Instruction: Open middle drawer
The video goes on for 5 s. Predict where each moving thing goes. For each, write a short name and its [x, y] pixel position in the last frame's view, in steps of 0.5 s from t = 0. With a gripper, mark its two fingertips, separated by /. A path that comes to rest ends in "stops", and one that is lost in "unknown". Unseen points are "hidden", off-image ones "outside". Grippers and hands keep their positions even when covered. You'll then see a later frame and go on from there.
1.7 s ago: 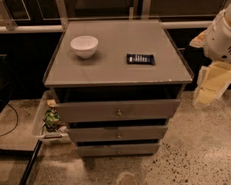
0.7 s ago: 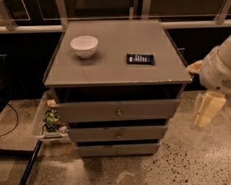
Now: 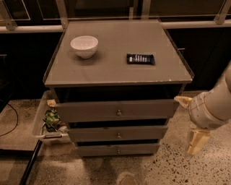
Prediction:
robot gripper: [175, 98]/[191, 154] [174, 96]/[190, 151] [170, 100]/[185, 155] [162, 110]/[176, 159] [157, 116]/[171, 161] [155, 120]/[167, 162] [154, 121]/[164, 162] [153, 120]/[159, 158] [152, 120]/[156, 156] [148, 121]/[152, 158] [143, 121]/[147, 158]

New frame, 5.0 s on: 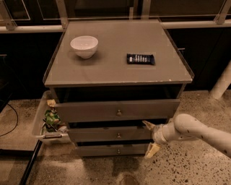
robot gripper: [143, 121]/[147, 158] [142, 120]/[146, 156] [141, 120]/[145, 155] [142, 120]/[145, 152] [141, 121]/[146, 154] [141, 122]/[146, 154] [140, 122]/[145, 151] [140, 123]/[143, 146] [139, 125]/[141, 140] [139, 126]/[140, 136] [139, 126]/[140, 136]

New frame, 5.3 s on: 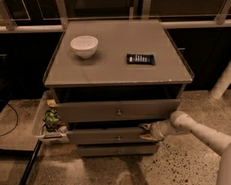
grey drawer with brass knob: [118, 131] [118, 132] [118, 134] [118, 135] [118, 135] [118, 136] [118, 139] [118, 143] stops
robot gripper: [139, 126]/[140, 136] [139, 128]/[141, 144] [139, 130]/[140, 141] [140, 132]/[141, 143] [140, 132]/[141, 143] [142, 134]/[144, 146] [148, 139]/[150, 153] [150, 148]/[152, 158] [150, 149]/[153, 160] [150, 148]/[154, 164] [150, 144]/[160, 175]

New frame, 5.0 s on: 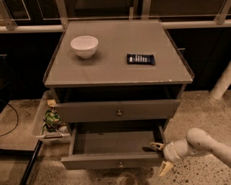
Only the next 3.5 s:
grey drawer with brass knob: [118, 145] [118, 147] [119, 149] stops
robot gripper: [150, 144]/[160, 175] [153, 151]/[157, 170] [156, 157]/[158, 168] [156, 158]/[159, 169] [156, 155]/[163, 175] [156, 148]/[170, 182] [157, 141]/[175, 183] [160, 136]/[180, 180]

